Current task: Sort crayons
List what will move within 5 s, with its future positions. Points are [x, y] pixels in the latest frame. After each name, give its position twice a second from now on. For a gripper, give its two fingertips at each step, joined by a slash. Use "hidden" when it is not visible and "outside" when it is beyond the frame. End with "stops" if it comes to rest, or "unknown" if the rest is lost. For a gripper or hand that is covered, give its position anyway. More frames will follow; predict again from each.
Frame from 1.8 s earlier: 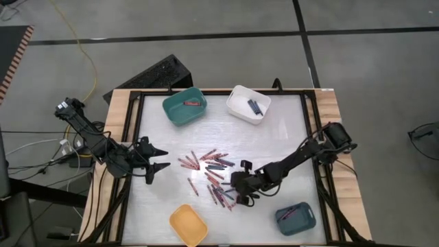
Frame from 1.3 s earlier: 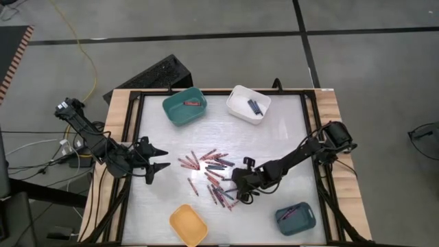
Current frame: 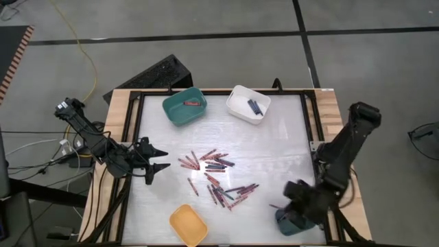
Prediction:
purple crayon: [279, 208] [287, 214] [295, 221] stops
purple crayon: [235, 189] [235, 189] [235, 189] [235, 189] [235, 189] [235, 189] [235, 186] [237, 183] [240, 181] [266, 195] [292, 214]
robot's right gripper: [286, 211]/[286, 211] [300, 216]/[300, 216] [301, 224]/[302, 221] [270, 221]/[271, 216] [234, 194]/[234, 189] [231, 193]/[231, 188] [234, 186]/[235, 182] [236, 180]/[236, 180] [235, 173]/[235, 173] [267, 198]/[267, 198] [294, 217]/[294, 217]

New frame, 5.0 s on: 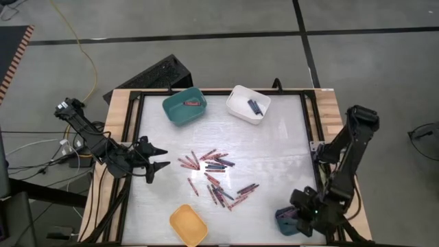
robot's right gripper: [294, 217]/[294, 217] [301, 224]/[302, 222] [273, 214]/[274, 211] [238, 171]/[239, 168] [235, 166]/[235, 162] [232, 161]/[233, 158] [230, 161]/[231, 158] [229, 158]/[230, 155] [229, 158]/[230, 155] [228, 161]/[228, 158] [226, 161]/[227, 158]

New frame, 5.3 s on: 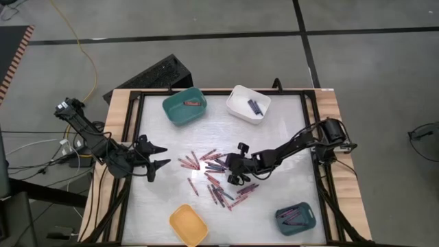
dark blue crayon: [225, 163] [226, 163] [227, 161] [230, 163] [243, 119] [247, 114] [249, 111] stops
robot's right gripper: [225, 163]/[226, 160] [227, 163]/[228, 160] [233, 162]/[233, 161] [234, 163]/[234, 163] [246, 122]/[246, 121] [250, 110]/[253, 109] [232, 130]/[235, 127] [239, 175]/[240, 170] [244, 188]/[245, 183] [246, 190]/[247, 185] [248, 188]/[249, 183]

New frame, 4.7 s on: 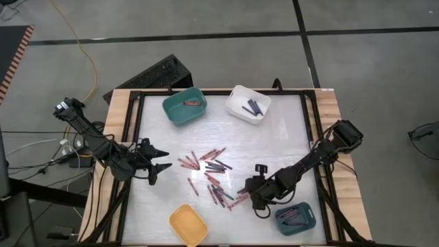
purple crayon: [246, 188] [244, 184] [242, 180] [239, 176] [236, 172] [234, 169] [234, 169] [234, 169] [235, 169] [236, 170] [238, 174]
robot's right gripper: [249, 190]/[249, 185] [247, 186]/[248, 181] [241, 182]/[241, 177] [240, 181]/[240, 176] [241, 177]/[241, 172] [241, 177]/[241, 172] [238, 169]/[240, 165] [233, 166]/[236, 162] [234, 171]/[237, 167] [239, 172]/[240, 170] [240, 175]/[240, 175]

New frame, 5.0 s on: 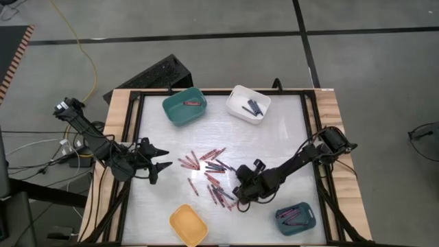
purple crayon: [238, 174] [248, 197] [289, 220] [291, 221] hidden hidden hidden hidden [296, 225] stops
robot's right gripper: [240, 175]/[240, 175] [253, 195]/[253, 195] [305, 215]/[305, 215] [306, 220]/[307, 219] [297, 225]/[297, 225] [298, 227]/[298, 224] [284, 217]/[285, 214] [258, 195]/[258, 192] [256, 189]/[255, 186] [248, 189]/[247, 185] [253, 180]/[252, 176]

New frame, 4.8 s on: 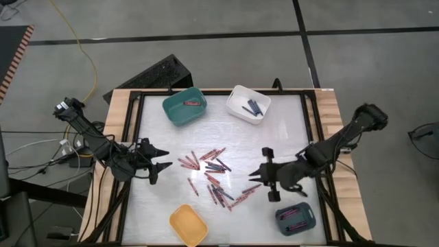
robot's right gripper: [250, 179]/[250, 176] [255, 181]/[255, 178] [257, 182]/[257, 180] [258, 185]/[258, 182] [254, 185]/[254, 182] [254, 185]/[254, 182] [254, 186]/[254, 184] [255, 190]/[255, 183] [256, 190]/[256, 183] [257, 188]/[257, 183] [256, 185]/[256, 185]

